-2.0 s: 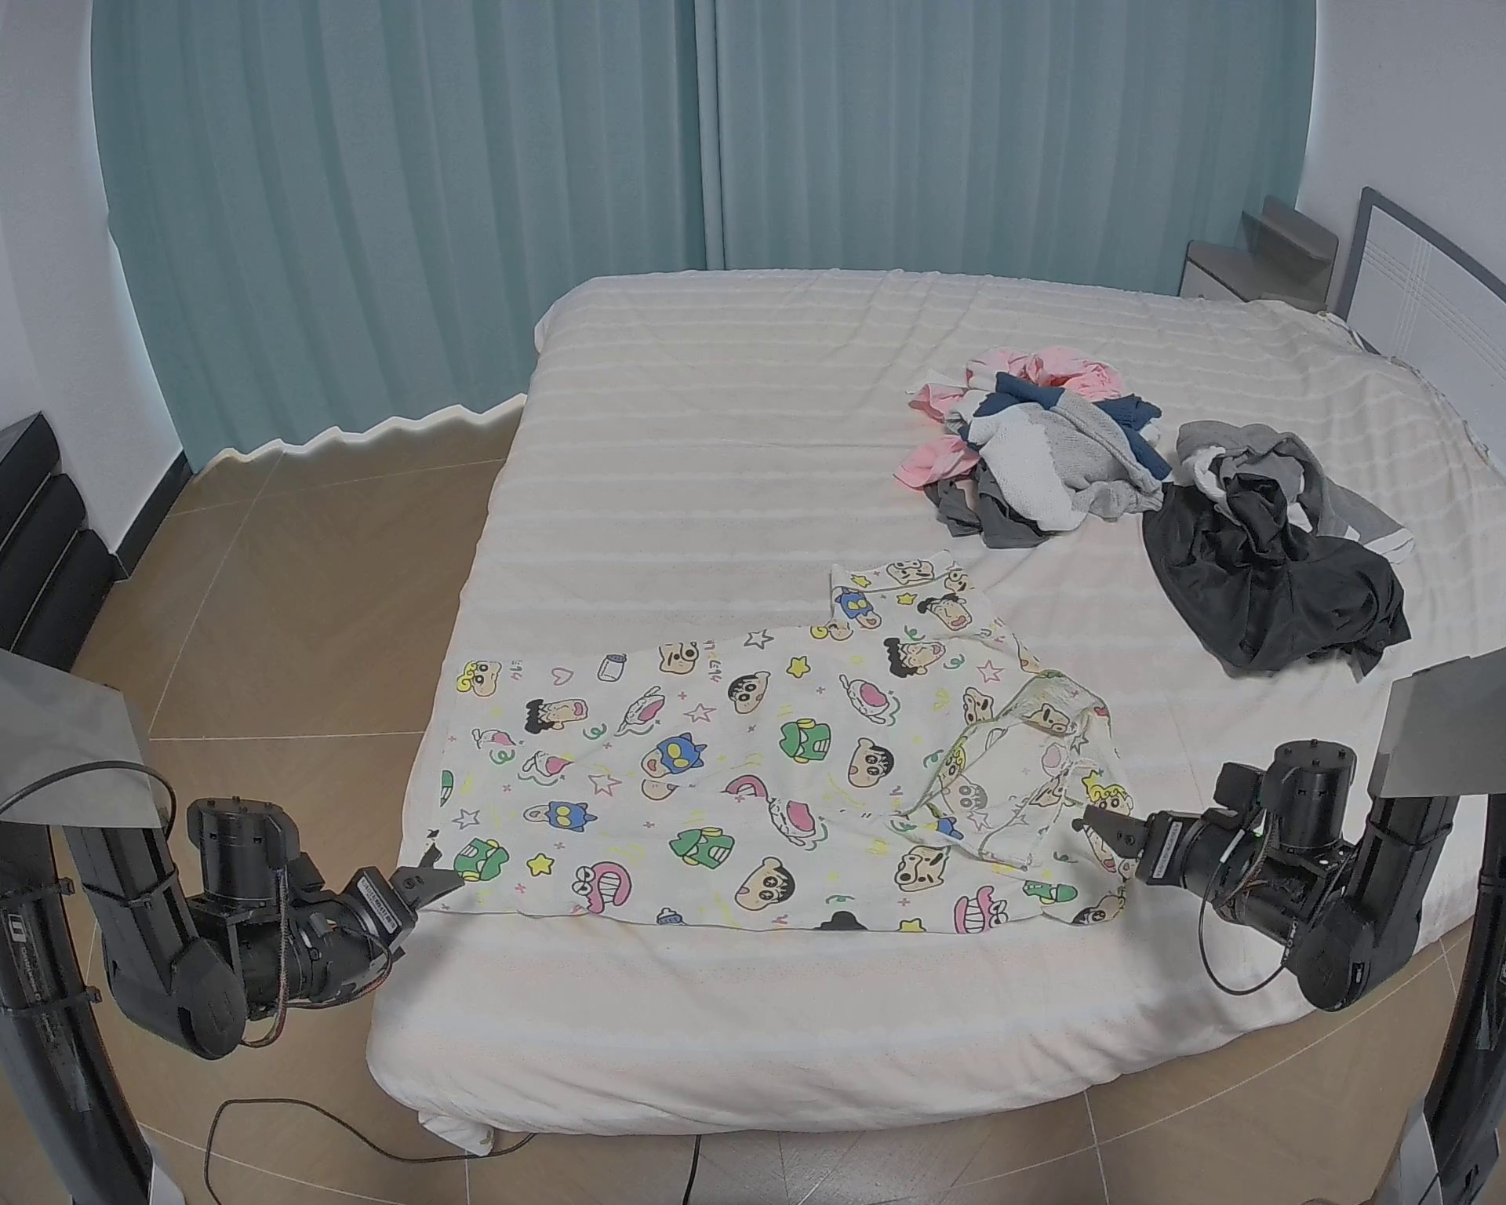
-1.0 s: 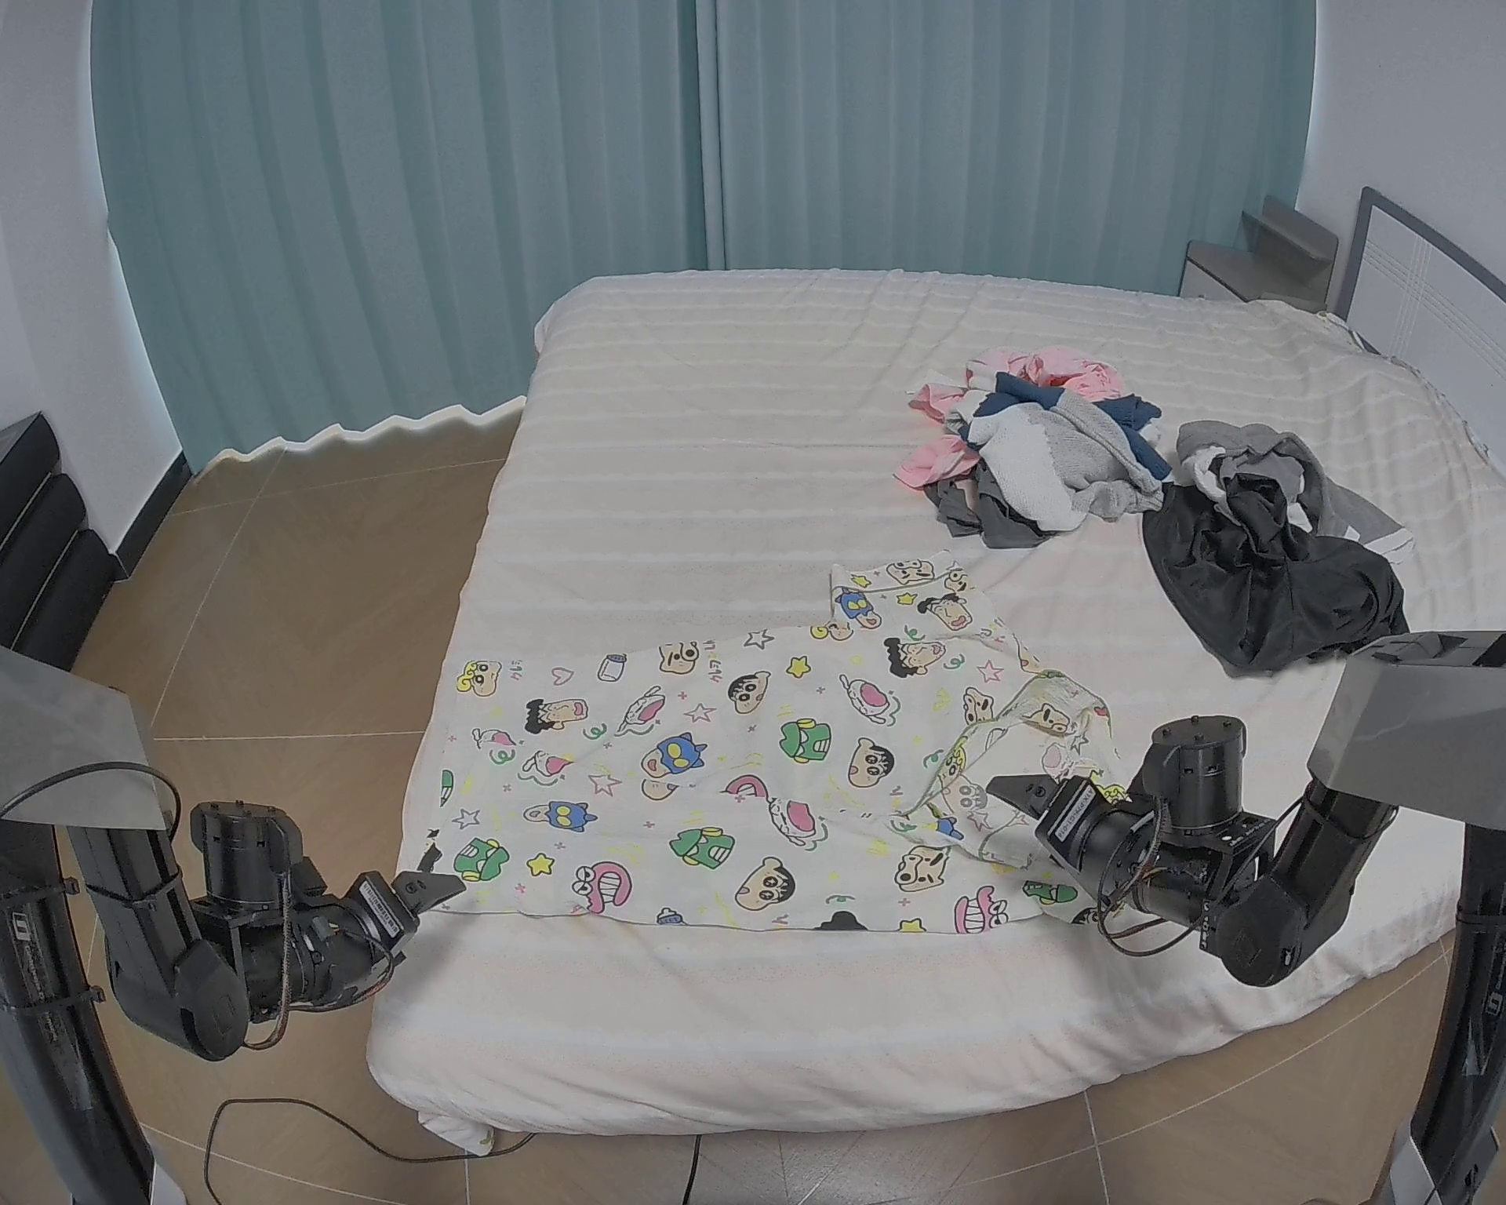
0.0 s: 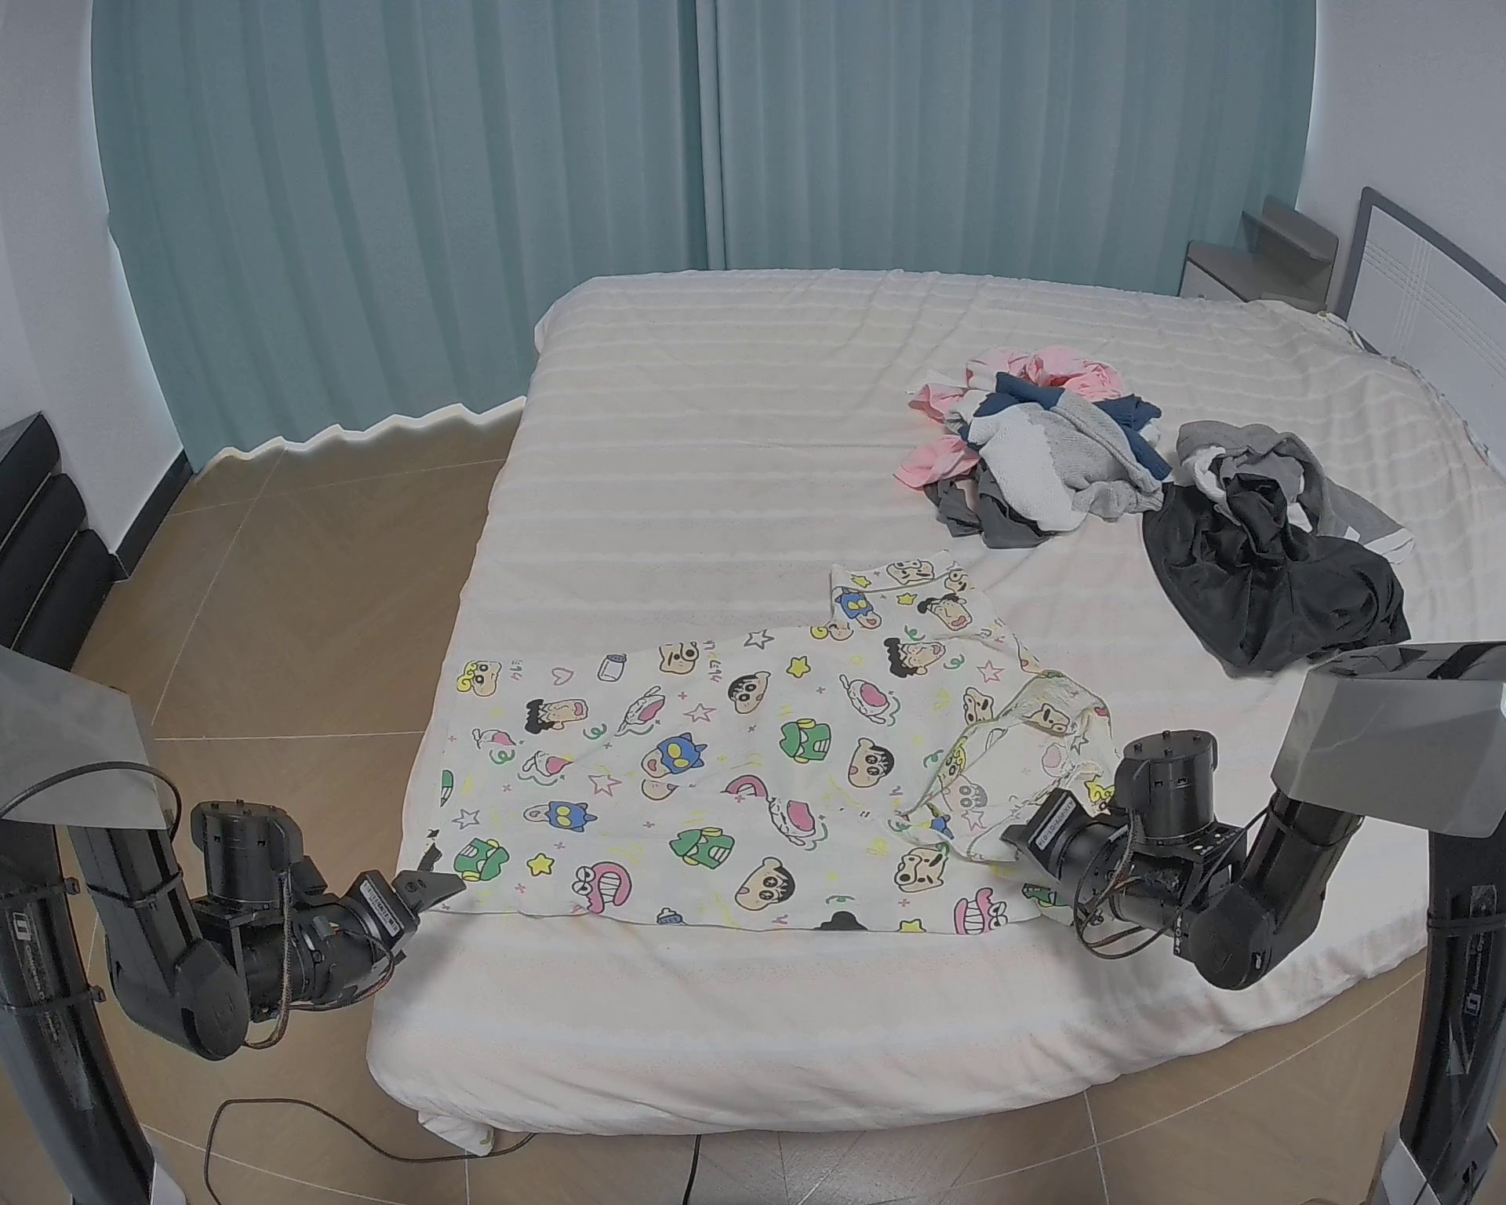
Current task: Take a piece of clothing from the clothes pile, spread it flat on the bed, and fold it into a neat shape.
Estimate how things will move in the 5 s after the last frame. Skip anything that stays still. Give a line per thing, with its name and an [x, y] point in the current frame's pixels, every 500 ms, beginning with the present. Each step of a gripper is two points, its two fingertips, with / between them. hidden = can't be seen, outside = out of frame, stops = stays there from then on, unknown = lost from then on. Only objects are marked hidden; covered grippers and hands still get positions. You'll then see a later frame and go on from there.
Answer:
robot's right gripper: [1007, 821]/[1009, 824] [1004, 806]/[1007, 809] [950, 823]/[953, 826] [950, 866]/[958, 871] [954, 835]/[1037, 899] [997, 761]/[1059, 840] [1023, 757]/[1084, 829] [1025, 793]/[1044, 813] [1048, 801]/[1051, 804] [1072, 851]/[1075, 853] [1067, 886]/[1092, 898]

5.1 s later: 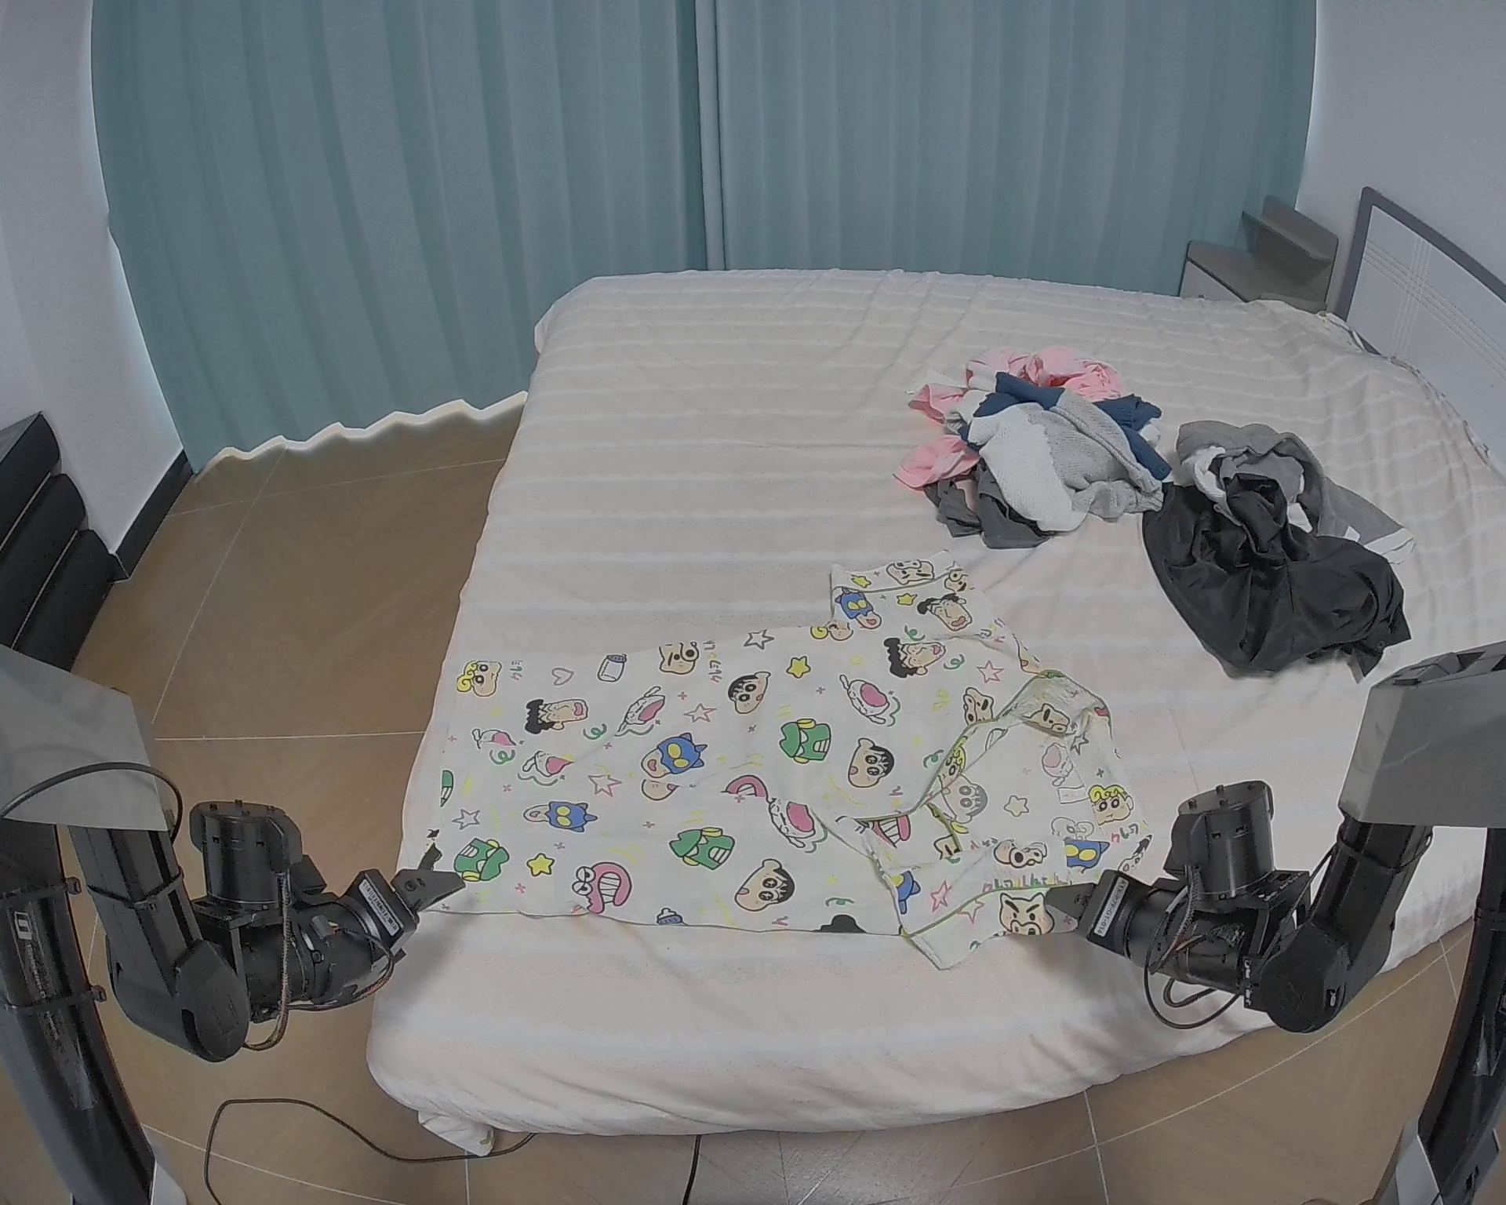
white cartoon-print pajama garment: [786, 779] [786, 779] [786, 780] [786, 824] [786, 894] [786, 924] stops
robot's left gripper: [397, 946]/[452, 880] [398, 946]/[453, 879] [394, 919]/[443, 846] [385, 894]/[431, 822] [385, 891]/[432, 819] [364, 844]/[415, 776] [364, 798]/[440, 760] [390, 772]/[462, 755] [424, 807]/[494, 791] [461, 794]/[467, 793] [436, 752]/[439, 751]
robot's right gripper: [1052, 884]/[1110, 912] [1048, 795]/[1128, 838] [1011, 746]/[1078, 815] [1035, 719]/[1098, 791] [1054, 678]/[1119, 743] [1020, 693]/[1098, 736] [1010, 716]/[1094, 750] [1021, 741]/[1106, 770] [1028, 743]/[1111, 772] [1012, 735]/[1095, 761] [968, 710]/[1049, 733]

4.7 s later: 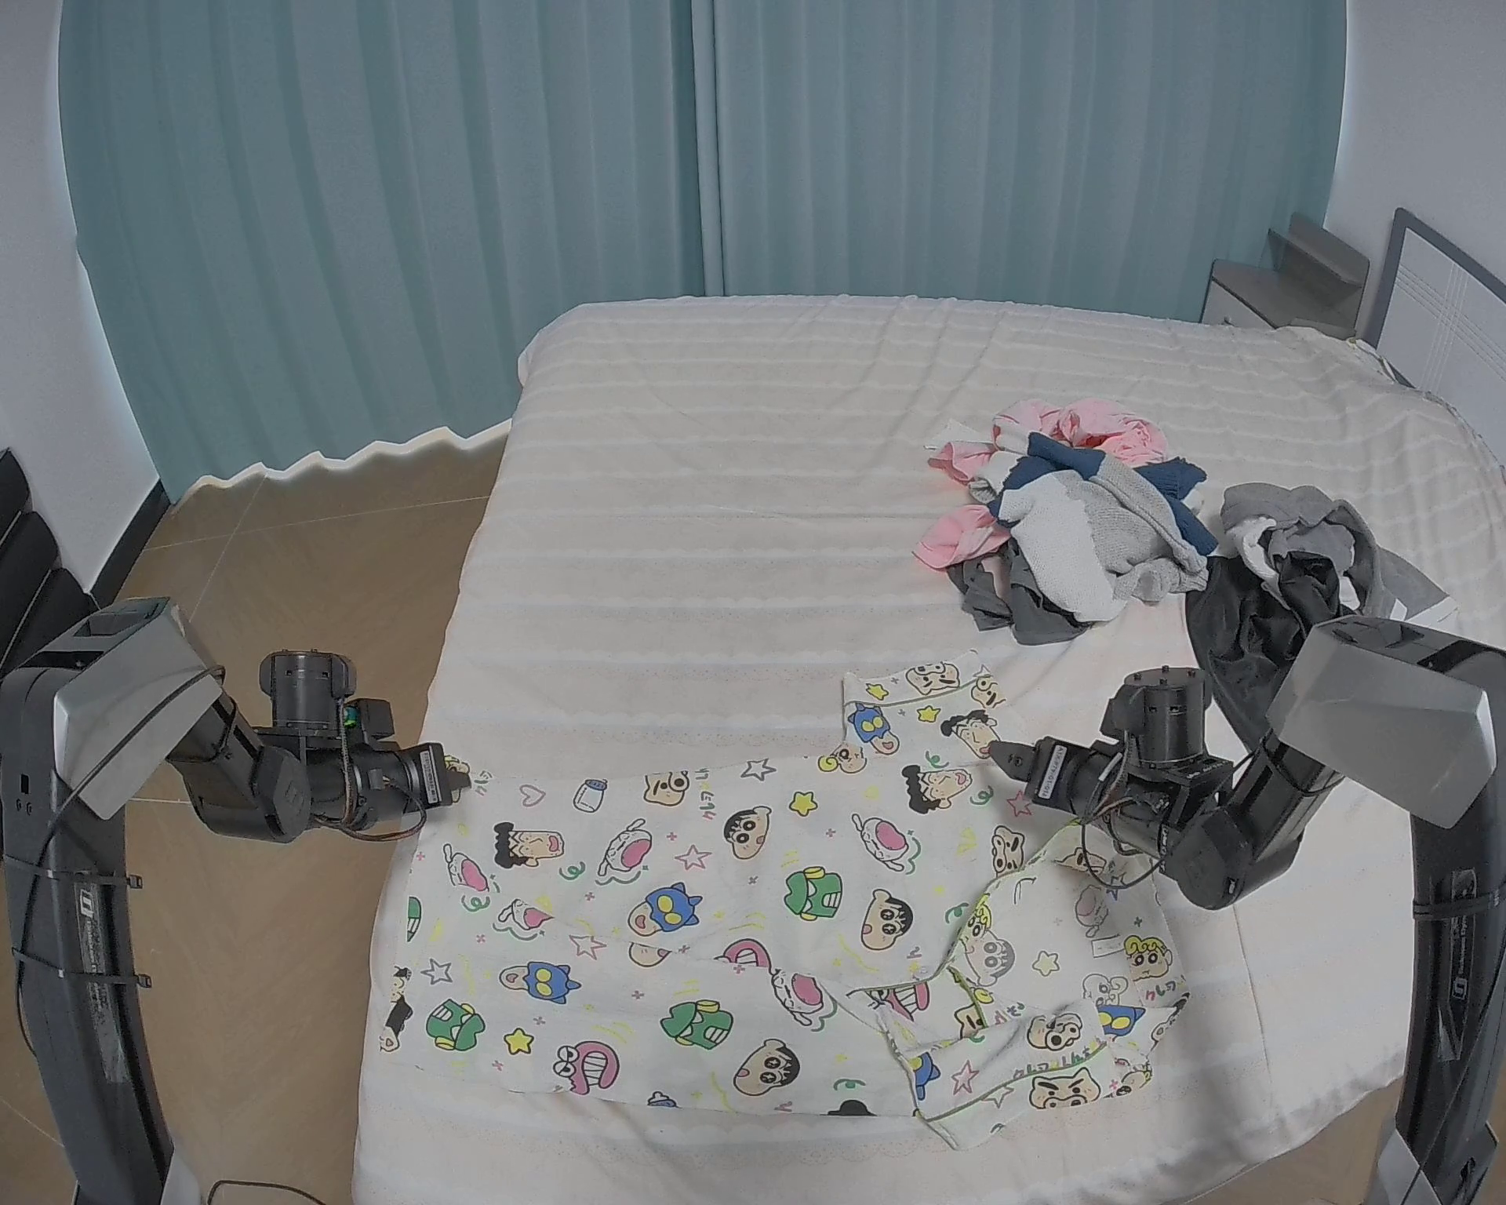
robot's left gripper: [456, 776]/[459, 775] [437, 750]/[440, 749] [447, 751]/[450, 750] [431, 728]/[434, 727] [415, 690]/[418, 689] [415, 693]/[418, 692] [418, 700]/[421, 699] [418, 701]/[421, 700] [413, 698]/[417, 697] [404, 700]/[407, 699] [384, 775]/[388, 775]
robot's right gripper: [994, 736]/[1078, 759] [959, 697]/[1040, 719] [936, 703]/[995, 724] [979, 680]/[983, 682] [992, 658]/[995, 660] [984, 662]/[1030, 688] [932, 693]/[1006, 729] [918, 698]/[978, 725] [968, 682]/[972, 684] [994, 708]/[997, 709] [1024, 791]/[1027, 792]

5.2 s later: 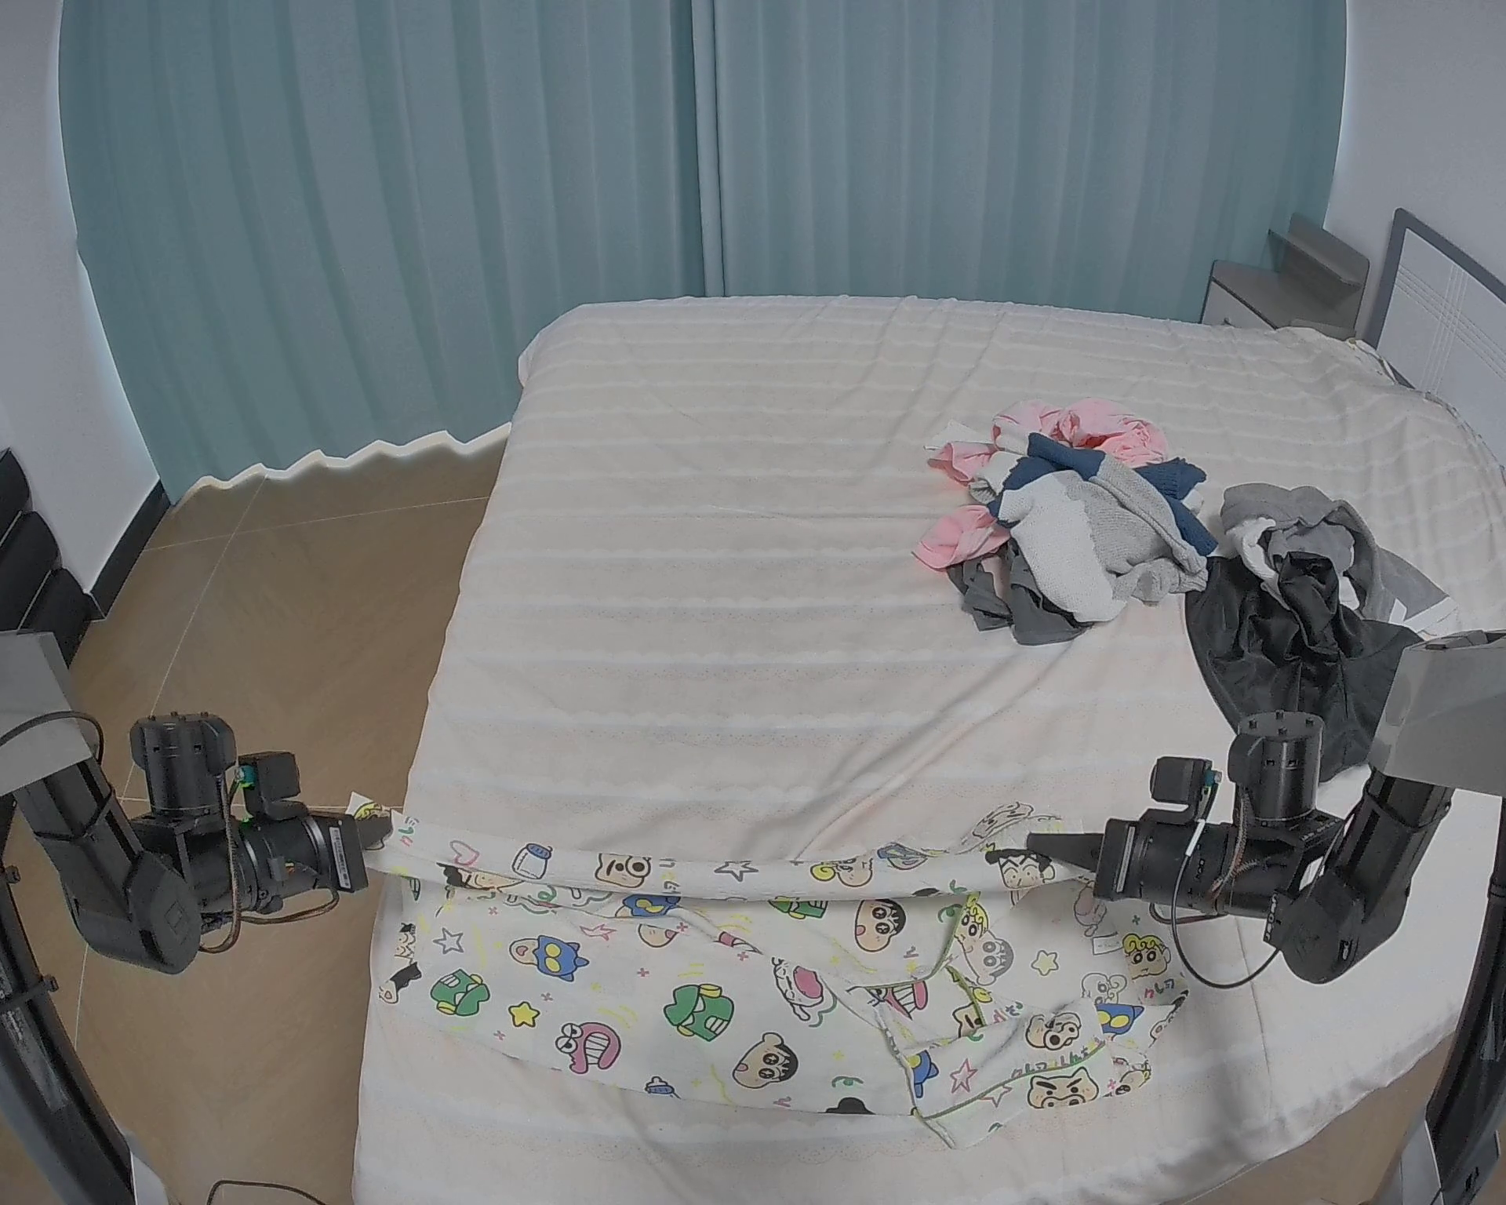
robot's left gripper: [376, 819]/[380, 819] [380, 868]/[384, 868] [395, 914]/[399, 914] [350, 890]/[426, 892] [284, 857]/[334, 803] [327, 925]/[360, 861] [334, 950]/[367, 887] [334, 950]/[368, 888] [333, 948]/[367, 888] [326, 939]/[375, 889] [373, 952]/[448, 931]
robot's right gripper: [1030, 828]/[1033, 828] [1022, 935]/[1024, 934] [1022, 984]/[1025, 983] [998, 996]/[1058, 967] [1061, 889]/[1129, 872] [1031, 874]/[1107, 863] [980, 882]/[1062, 876] [1020, 862]/[1024, 862] [1000, 869]/[1024, 866] [1037, 883]/[1119, 880] [1137, 822]/[1211, 855]

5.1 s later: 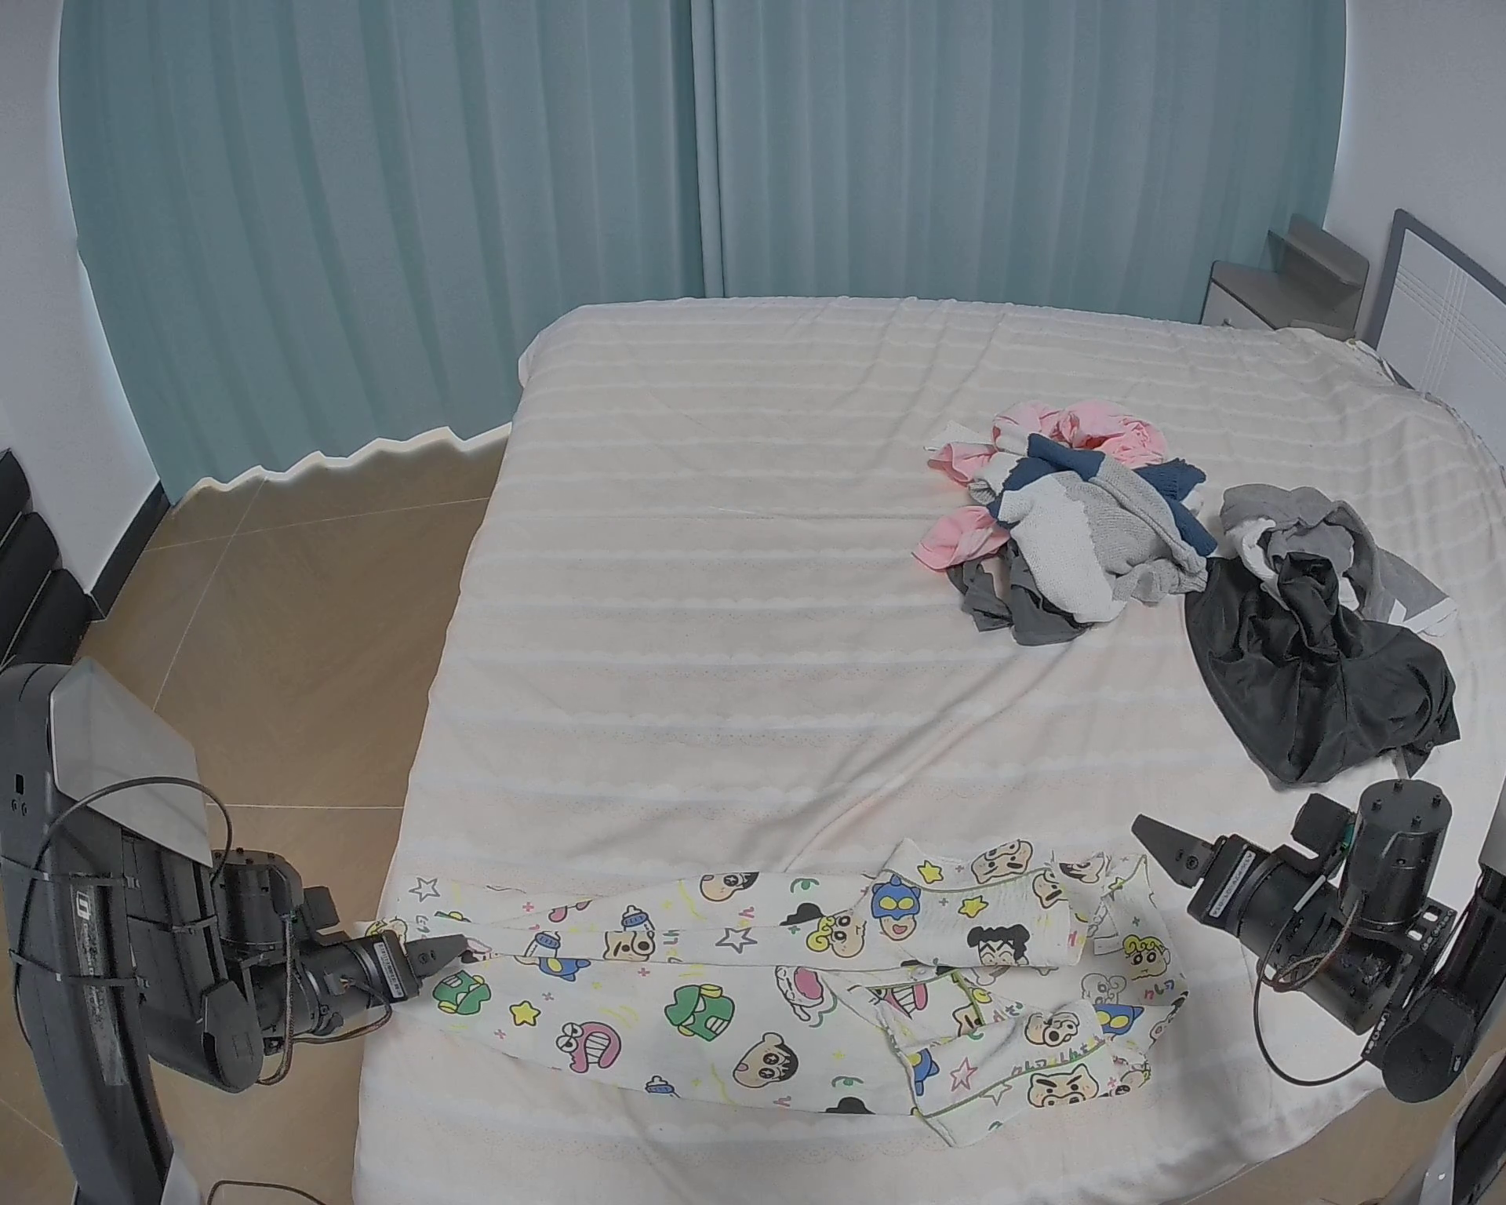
white cartoon-print pajama garment: [800, 984] [800, 984] [800, 984] [779, 974] [718, 972] [650, 964] [602, 959] [638, 967] [673, 974] [713, 981] [718, 979]
robot's left gripper: [377, 959]/[455, 940] [396, 951]/[475, 934] [441, 952]/[446, 951] [379, 936]/[384, 935] [305, 888]/[309, 887] [221, 871]/[224, 868] [202, 839]/[205, 837] [361, 844]/[366, 842] [590, 911]/[597, 911] [754, 942]/[762, 943] [731, 896]/[824, 891]

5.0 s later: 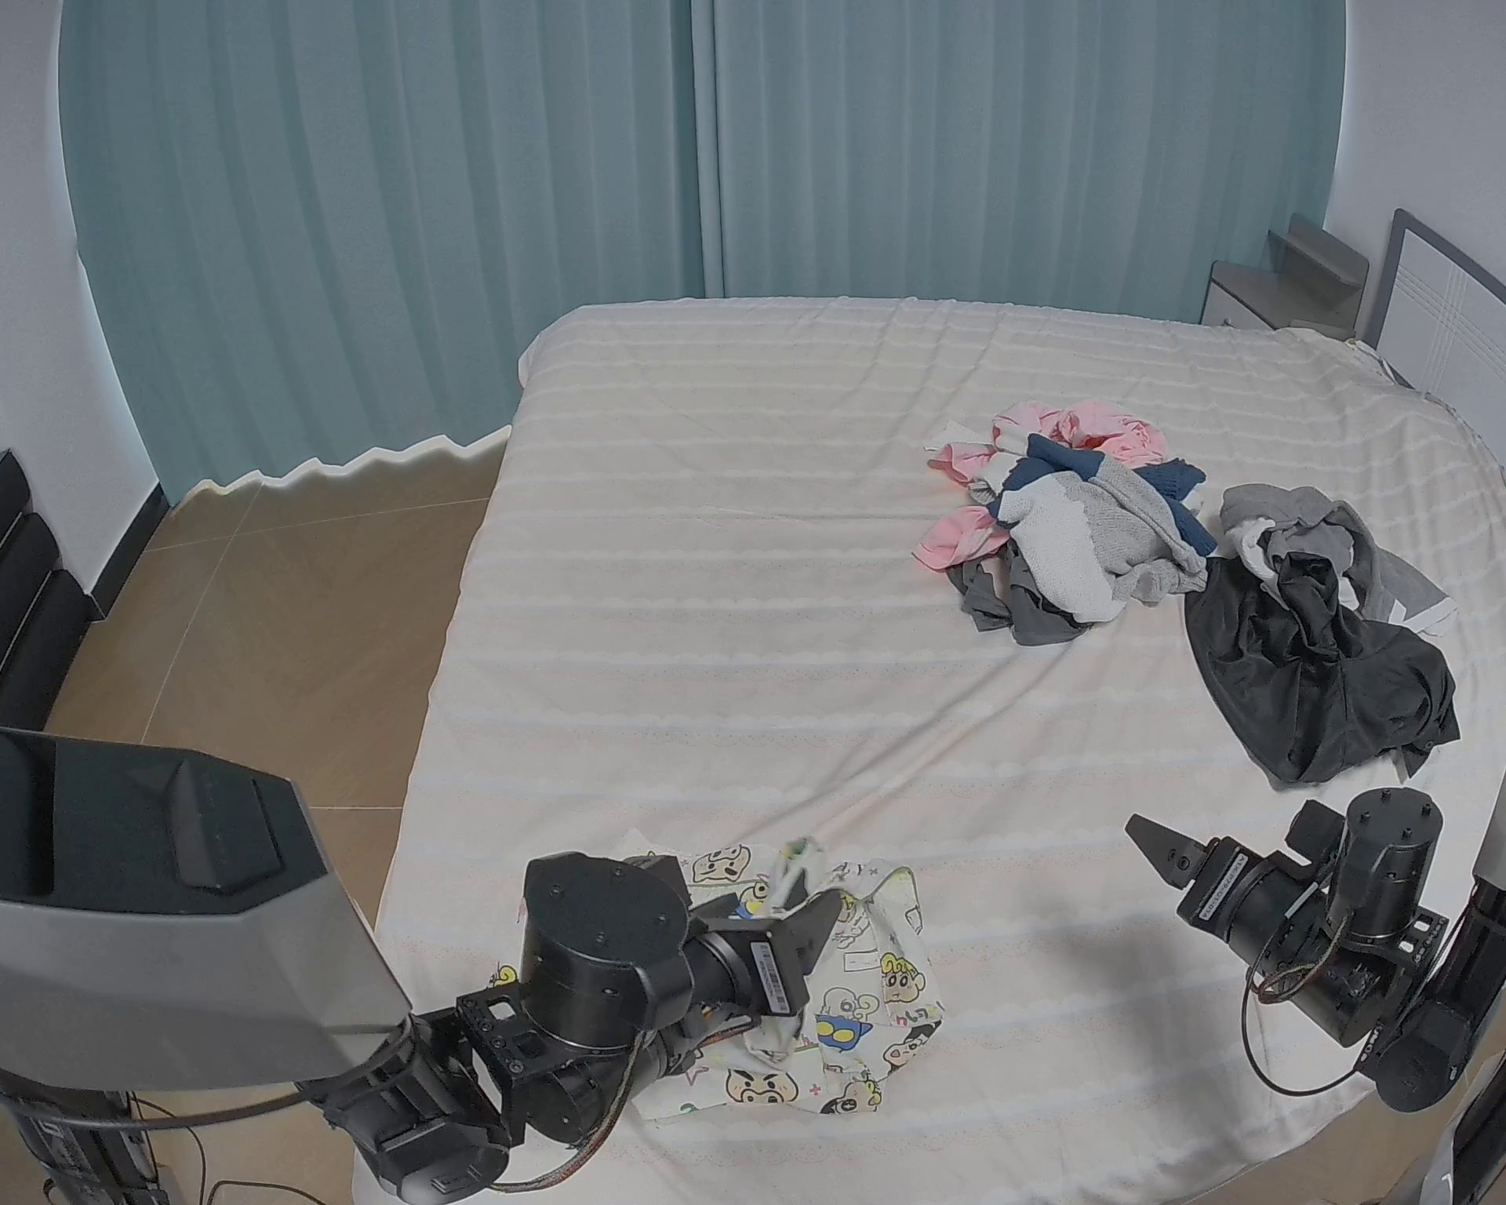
robot's left gripper: [731, 896]/[824, 891] [627, 811]/[750, 781] [468, 906]/[531, 861] [419, 953]/[456, 888] [422, 972]/[460, 904] stops
robot's right gripper: [1138, 810]/[1212, 852] [1138, 809]/[1212, 851] [1056, 822]/[1136, 854] [890, 808]/[965, 878] [849, 871]/[927, 937] [832, 869]/[911, 933] [872, 892]/[875, 895] [894, 806]/[898, 809] [857, 788]/[930, 838] [834, 886]/[926, 921] [808, 935]/[904, 962]

